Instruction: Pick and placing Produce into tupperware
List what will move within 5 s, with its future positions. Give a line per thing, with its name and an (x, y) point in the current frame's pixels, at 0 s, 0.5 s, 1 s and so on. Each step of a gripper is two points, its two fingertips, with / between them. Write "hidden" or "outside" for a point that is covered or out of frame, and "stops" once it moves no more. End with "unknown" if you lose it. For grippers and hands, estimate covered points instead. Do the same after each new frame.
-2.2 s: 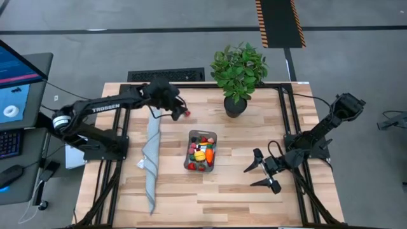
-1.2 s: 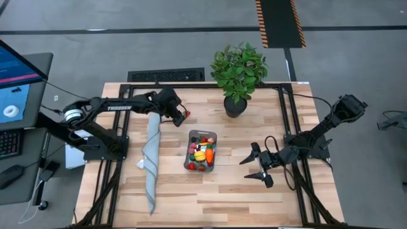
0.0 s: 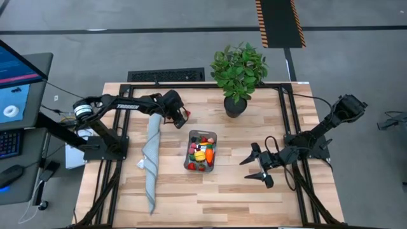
red toy strawberry: (186, 114) (186, 114) (186, 114) (186, 114) (186, 114) hidden hidden hidden hidden hidden (196, 149)
robot's left gripper: (179, 114)/(183, 119) (180, 113)/(184, 117) (180, 112)/(184, 117) (181, 114)/(185, 119) (183, 116)/(183, 116) (186, 109)/(186, 109) (196, 115)/(196, 115) (198, 143)/(198, 143) (197, 142)/(199, 148) (208, 151)/(207, 160) (182, 147)/(180, 157)
robot's right gripper: (244, 177)/(240, 164) (244, 177)/(240, 164) (244, 177)/(240, 164) (244, 177)/(240, 164) (244, 177)/(240, 164) (244, 177)/(240, 164) (246, 179)/(241, 166) (246, 180)/(241, 166) (244, 175)/(240, 163) (243, 162)/(239, 149) (256, 152)/(252, 138)

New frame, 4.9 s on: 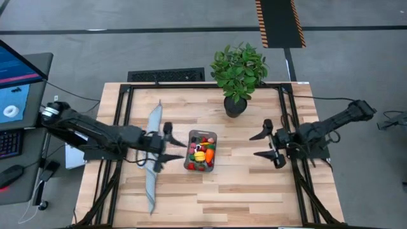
robot's left gripper: (188, 147)/(186, 156) (170, 150)/(168, 159) (161, 146)/(159, 155) (159, 142)/(157, 151) (157, 134)/(156, 143) (158, 126)/(159, 134) (160, 132)/(160, 140) stops
robot's right gripper: (253, 154)/(249, 140) (262, 148)/(258, 135) (264, 145)/(261, 131) (261, 142)/(260, 129) (256, 140)/(255, 127) (255, 131)/(255, 119) stops

